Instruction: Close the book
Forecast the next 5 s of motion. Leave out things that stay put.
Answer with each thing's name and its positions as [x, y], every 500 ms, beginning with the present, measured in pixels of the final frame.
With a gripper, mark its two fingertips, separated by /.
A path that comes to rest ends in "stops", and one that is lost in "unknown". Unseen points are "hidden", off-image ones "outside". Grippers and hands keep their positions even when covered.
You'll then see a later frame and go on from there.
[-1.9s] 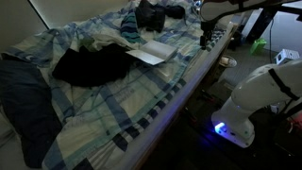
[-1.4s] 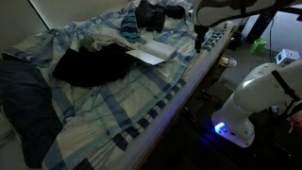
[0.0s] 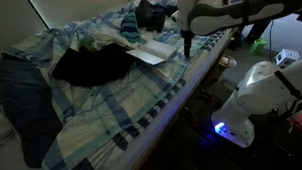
gripper: [188, 44]/[187, 56] [175, 45]/[176, 59] [165, 49]/[163, 62] [159, 52]/[155, 65] [159, 53]/[154, 66] [155, 59]/[147, 71] [147, 63]/[137, 74] [138, 63]/[131, 71] [133, 66]/[131, 68] [135, 69]/[135, 69] [136, 66]/[136, 66]

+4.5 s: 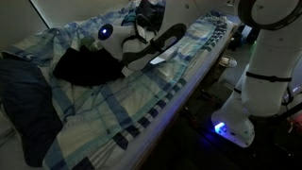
blue hardcover book: [152, 52] [152, 52] [152, 52] [152, 52] [153, 51] [153, 51] [154, 50] [156, 50] [157, 49] stops
gripper: [135, 69]/[134, 69] [136, 66]/[136, 66] [136, 62]/[136, 62] [137, 59]/[137, 59] [138, 58]/[138, 58] [138, 54]/[138, 54] [139, 53]/[139, 53] [140, 49]/[140, 49] [145, 46]/[145, 46] [149, 42]/[149, 42] [152, 39]/[152, 39]

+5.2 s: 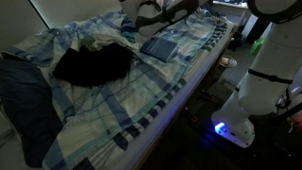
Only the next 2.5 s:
gripper: [153, 39]/[153, 39] [153, 38]/[153, 38] [150, 40]/[150, 40] [150, 41]/[150, 41] [153, 48]/[153, 48] [158, 57]/[157, 57]

